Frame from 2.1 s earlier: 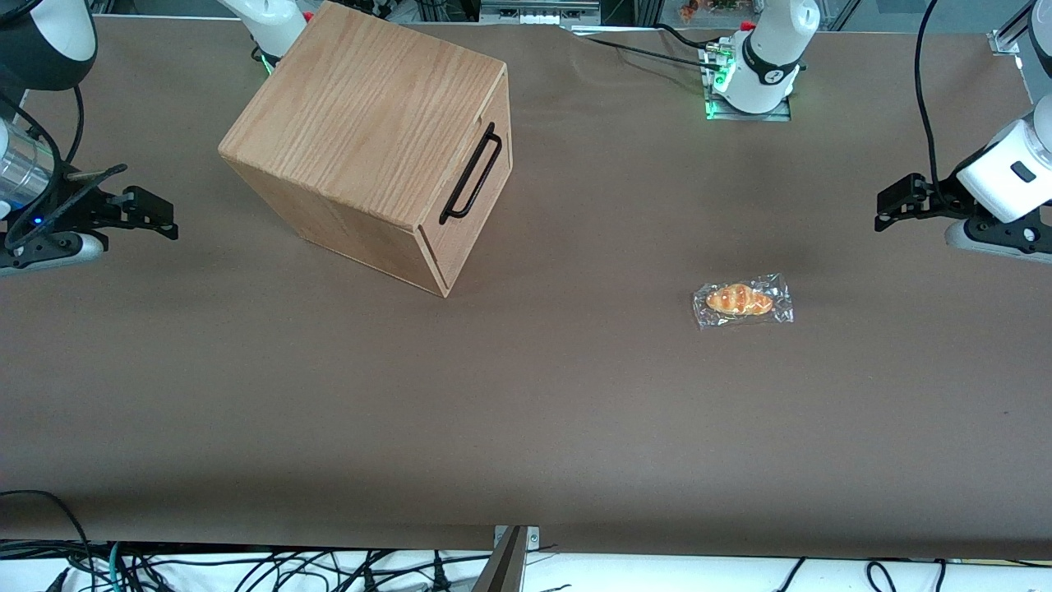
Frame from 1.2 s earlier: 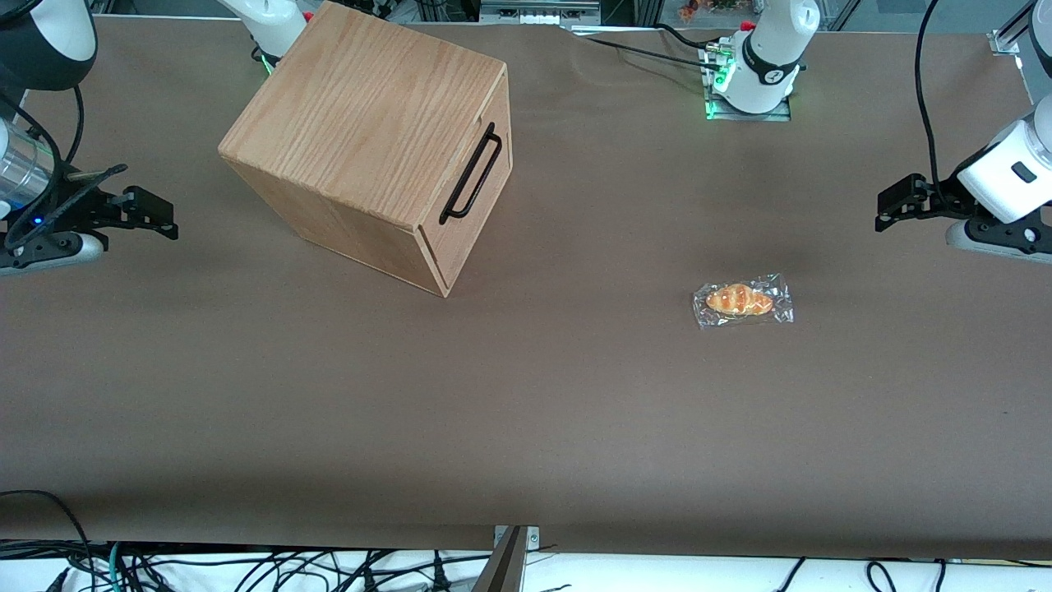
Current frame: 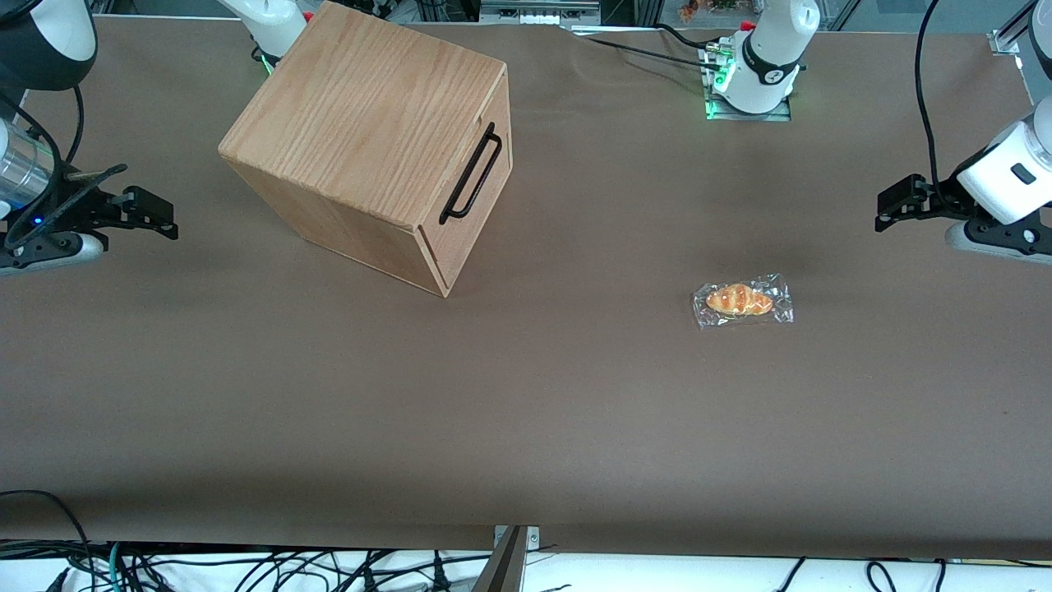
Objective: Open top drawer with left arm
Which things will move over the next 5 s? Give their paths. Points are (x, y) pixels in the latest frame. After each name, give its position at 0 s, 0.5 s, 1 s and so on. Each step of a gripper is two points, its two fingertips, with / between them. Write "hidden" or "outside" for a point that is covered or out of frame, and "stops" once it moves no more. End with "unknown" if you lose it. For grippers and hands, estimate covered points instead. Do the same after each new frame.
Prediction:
wooden top drawer with black handle: (408, 151) (408, 151) (408, 151) (408, 151) (408, 151) (408, 151) (408, 152) (409, 153) (416, 156) (429, 160) (447, 168)
gripper: (880, 225)/(947, 236) (784, 223)/(838, 242) (634, 227)/(680, 247) (523, 214)/(570, 233) (480, 191)/(527, 211) (462, 180)/(508, 200) (467, 189)/(512, 207) (470, 194)/(515, 212) (475, 201)/(520, 217) (484, 212)/(530, 227) (500, 226)/(546, 240)

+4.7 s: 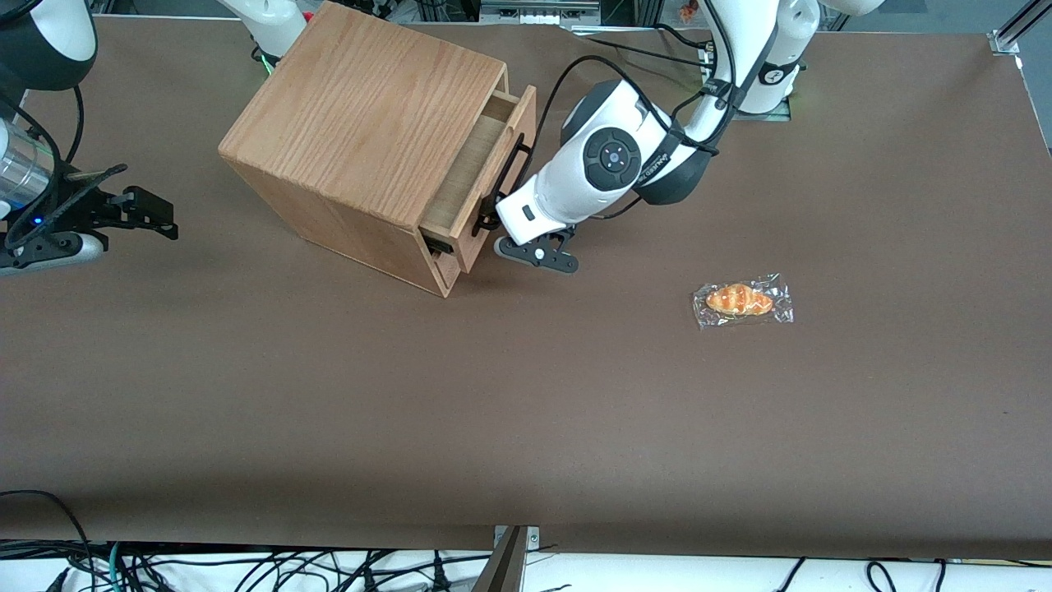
wooden top drawer with black handle: (437, 164) (454, 171) (464, 175) (470, 178) (475, 180) (479, 181) stops
gripper: (491, 220)/(537, 235) (506, 230)/(553, 243) (515, 234)/(562, 246) (522, 237)/(568, 249) (528, 240)/(575, 251) (530, 242)/(576, 252) (531, 242)/(578, 252) (538, 242)/(586, 252) (553, 253)/(603, 261) (607, 278)/(656, 281) (711, 301)/(761, 305)

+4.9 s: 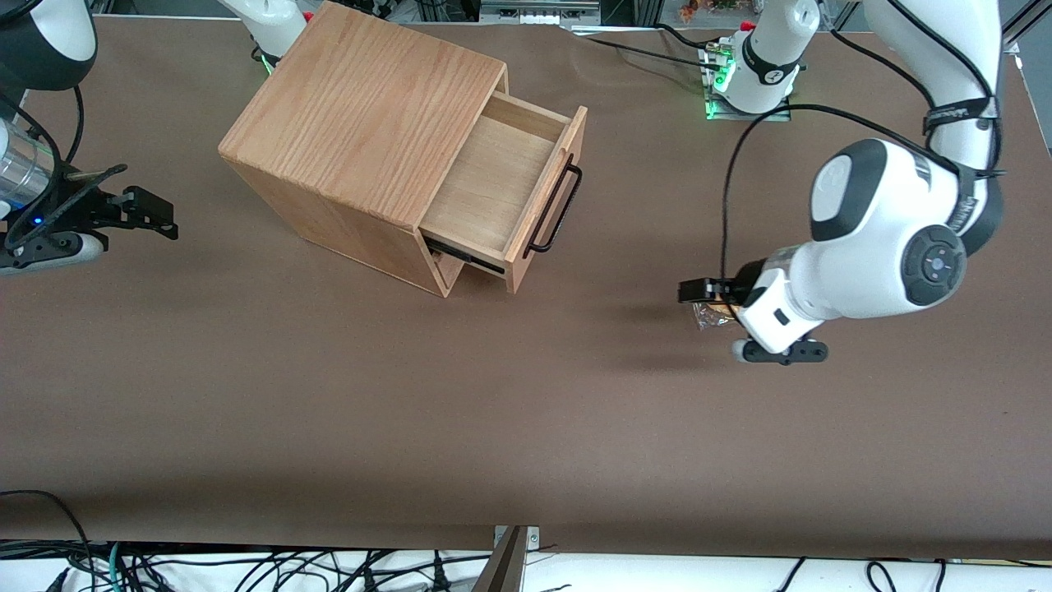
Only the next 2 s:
gripper: (683, 296)/(733, 298) (776, 309)/(826, 315) (851, 296)/(907, 306) (890, 240)/(955, 252) (888, 221)/(954, 233)

